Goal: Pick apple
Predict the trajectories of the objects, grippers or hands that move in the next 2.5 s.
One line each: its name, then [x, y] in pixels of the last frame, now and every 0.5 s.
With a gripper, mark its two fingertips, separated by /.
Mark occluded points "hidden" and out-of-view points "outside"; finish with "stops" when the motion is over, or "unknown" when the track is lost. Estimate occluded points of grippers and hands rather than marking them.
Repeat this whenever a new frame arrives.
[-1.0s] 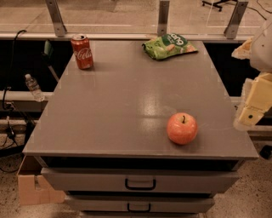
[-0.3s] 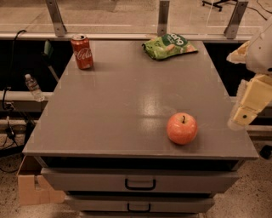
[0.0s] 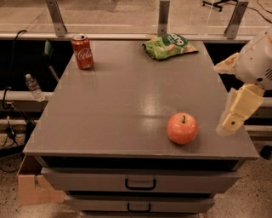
robot gripper: [220, 133]/[214, 69] [207, 145]/[200, 78] [197, 149]/[192, 87] [188, 149]/[187, 94] [179, 149]/[182, 102] [175, 140]/[176, 106]

